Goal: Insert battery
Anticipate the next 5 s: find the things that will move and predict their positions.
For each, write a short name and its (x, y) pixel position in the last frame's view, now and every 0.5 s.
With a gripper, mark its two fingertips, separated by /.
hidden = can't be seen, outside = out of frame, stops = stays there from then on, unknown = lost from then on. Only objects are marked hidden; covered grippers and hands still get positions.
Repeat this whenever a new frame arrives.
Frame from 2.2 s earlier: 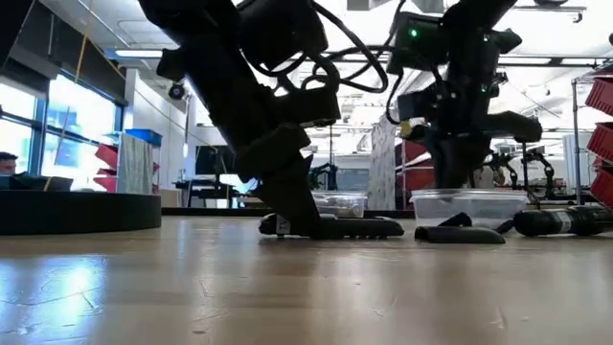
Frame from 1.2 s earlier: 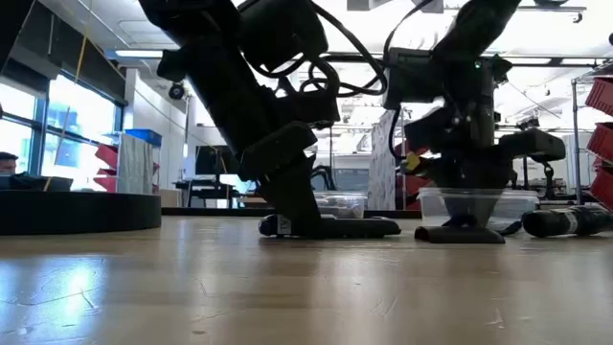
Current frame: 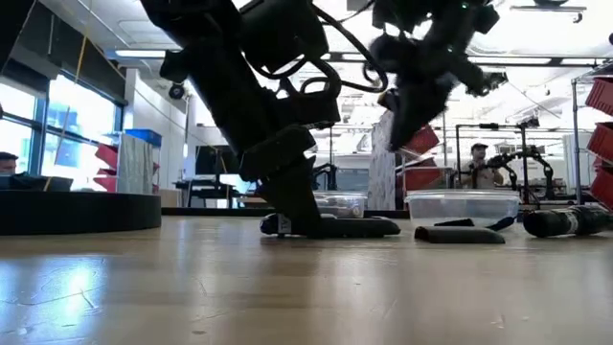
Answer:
silver battery: (406, 156) (362, 175) (352, 207) (352, 214) (352, 218) (350, 218) hidden hidden hidden hidden hidden
right gripper: (393, 151)/(390, 148) (346, 172)/(344, 167) (334, 203)/(330, 198) (338, 212)/(334, 207) (350, 218)/(345, 213) (340, 205)/(336, 200) (333, 218)/(329, 213) (393, 199)/(389, 195) (453, 180)/(448, 177) (467, 195)/(462, 193) (476, 182)/(470, 177)

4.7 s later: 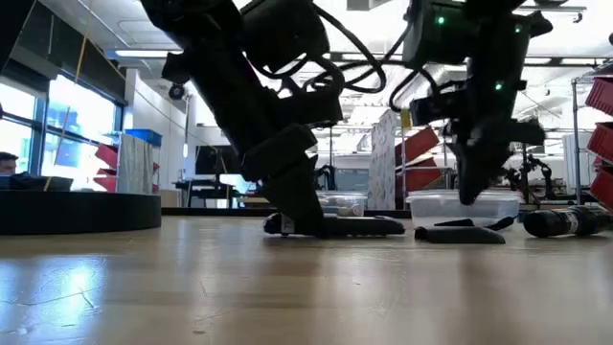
black remote control: (334, 226) (333, 229) (329, 230) (326, 231) (329, 231) (329, 231) (323, 235) stops
black battery cover: (459, 235) (459, 235) (459, 235) (459, 235) (460, 236) (460, 236) (460, 236) (453, 236) (449, 236) (445, 236) (441, 236)
left gripper: (322, 237)/(319, 230) (317, 241)/(315, 234) (310, 246)/(309, 237) (307, 248)/(306, 238) (309, 246)/(308, 238) (309, 247)/(308, 239) (300, 251)/(301, 241) stops
right gripper: (468, 205)/(464, 202) (481, 166)/(474, 161) (484, 207)/(476, 201) (486, 231)/(476, 225) (484, 232)/(474, 225) (435, 193)/(430, 190) (435, 165)/(429, 160) (442, 213)/(433, 206) (445, 242)/(434, 233) (440, 234)/(428, 225) (426, 227)/(416, 218)

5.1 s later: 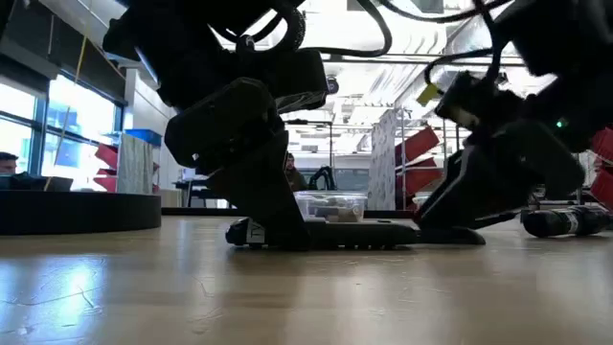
black battery cover: (441, 236) (441, 236) (429, 204) (411, 188) (376, 222) (380, 223) (390, 223) (392, 224) (394, 225) stops
right gripper: (421, 230)/(412, 220) (411, 241)/(400, 233) (398, 207)/(391, 199) (376, 189)/(372, 182) (329, 227)/(327, 221) (334, 230)/(335, 220) (350, 232)/(355, 212) (366, 211)/(366, 197) (382, 191)/(376, 183) (381, 200)/(374, 192) (367, 217)/(362, 209)

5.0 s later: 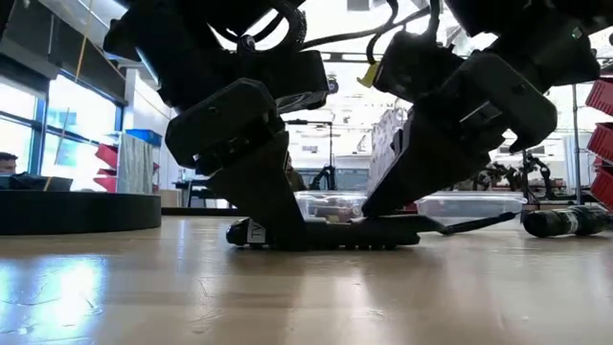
black remote control: (323, 235) (323, 235) (323, 235) (324, 231) (370, 179) (419, 135) (437, 109) (441, 95) (437, 100) (421, 114) (381, 170)
black battery cover: (397, 225) (383, 227) (371, 229) (372, 226) (424, 167) (475, 115) (486, 91) (483, 78) (476, 83) (465, 96) (416, 164)
left gripper: (302, 250)/(302, 241) (302, 250)/(302, 241) (302, 250)/(302, 241) (303, 248)/(303, 239) (346, 199)/(341, 193) (397, 154)/(387, 152) (430, 125)/(412, 130) (445, 105)/(422, 119) (422, 106)/(402, 119) (312, 117)/(307, 114) (268, 119)/(263, 117)
right gripper: (367, 217)/(362, 209) (353, 218)/(348, 211) (343, 202)/(337, 194) (367, 101)/(360, 93) (453, 38)/(434, 29) (501, 69)/(457, 48) (489, 103)/(454, 66) (461, 112)/(447, 69) (450, 110)/(441, 72) (443, 113)/(426, 72) (398, 165)/(375, 145)

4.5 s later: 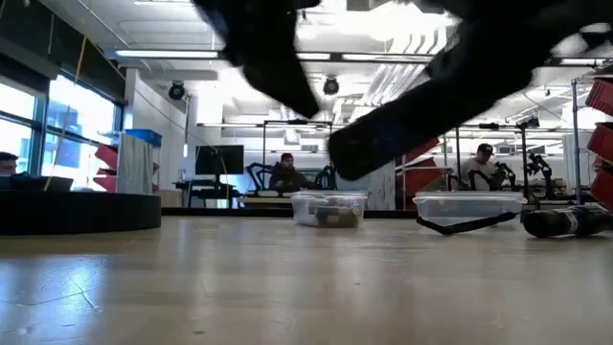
black remote control: (421, 114) (381, 170) (340, 226) stops
black battery cover: (465, 96) (416, 164) (367, 233) stops
clear plastic tub: (469, 211) (469, 211) (469, 211) (467, 210) (465, 210) (459, 209) (451, 209) (452, 209) (453, 209) (470, 209) (488, 209)
clear tub of batteries: (329, 209) (329, 209) (329, 209) (329, 209) (329, 209) (336, 209) (364, 209) (391, 210) (395, 210) (412, 210) (430, 210)
left gripper: (312, 117)/(307, 114) (268, 119)/(263, 117) (224, 122)/(219, 120) (244, 157)/(238, 155) (263, 193)/(258, 190) (291, 215)/(285, 211) (336, 212)/(329, 209) (342, 195)/(336, 192) (282, 167)/(275, 163) (262, 170)/(255, 166) (242, 173)/(235, 170)
right gripper: (443, 113)/(426, 72) (398, 165)/(375, 145) (354, 217)/(324, 218) (402, 217)/(381, 216) (449, 217)/(439, 215) (477, 215)/(473, 213) (462, 198)/(456, 195) (421, 181)/(410, 176) (374, 190)/(358, 186) (383, 183)/(372, 179) (392, 176)/(385, 173)

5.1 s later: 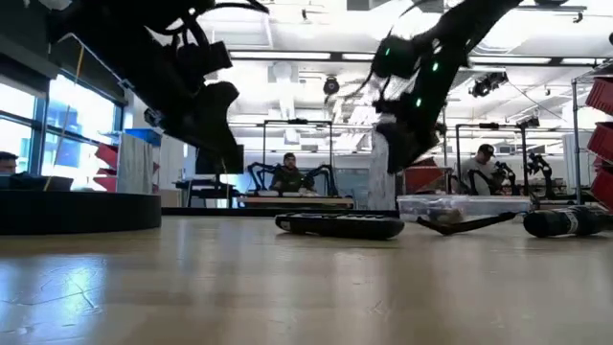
left gripper: (239, 173)/(231, 171) (246, 148)/(241, 143) (253, 123)/(251, 115) (261, 98)/(262, 87) (210, 95)/(211, 82) (189, 95)/(188, 83) (168, 71)/(155, 56) (151, 48)/(128, 25) (151, 55)/(128, 30) stops
right gripper: (394, 174)/(388, 172) (419, 153)/(417, 143) (443, 131)/(447, 114) (468, 109)/(476, 85) (480, 84)/(482, 74) (482, 84)/(484, 77) stops

